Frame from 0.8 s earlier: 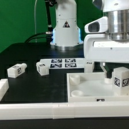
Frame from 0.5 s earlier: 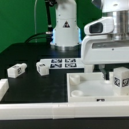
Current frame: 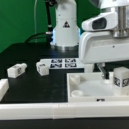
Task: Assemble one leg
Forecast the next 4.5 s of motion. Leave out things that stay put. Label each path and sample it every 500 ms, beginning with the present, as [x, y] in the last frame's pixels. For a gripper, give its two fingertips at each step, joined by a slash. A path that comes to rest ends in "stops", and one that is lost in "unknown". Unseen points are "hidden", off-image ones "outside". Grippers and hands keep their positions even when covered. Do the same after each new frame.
white table leg with tags: [121, 82] [121, 82] [120, 82] [120, 81] [121, 81] [121, 81] [121, 81] [119, 81] [115, 80] [111, 80]
white square tabletop: [98, 87] [98, 87] [98, 87] [98, 87] [97, 87] [97, 87] [97, 87] [96, 86] [93, 85] [91, 84]
robot gripper: [107, 79]/[128, 76] [113, 79]/[128, 77] [111, 77]/[128, 79] [109, 76]/[128, 80] [106, 77]/[128, 81] [110, 77]/[128, 79] [113, 78]/[128, 76] [113, 78]/[127, 75] [108, 76]/[123, 77] [103, 74]/[118, 78]

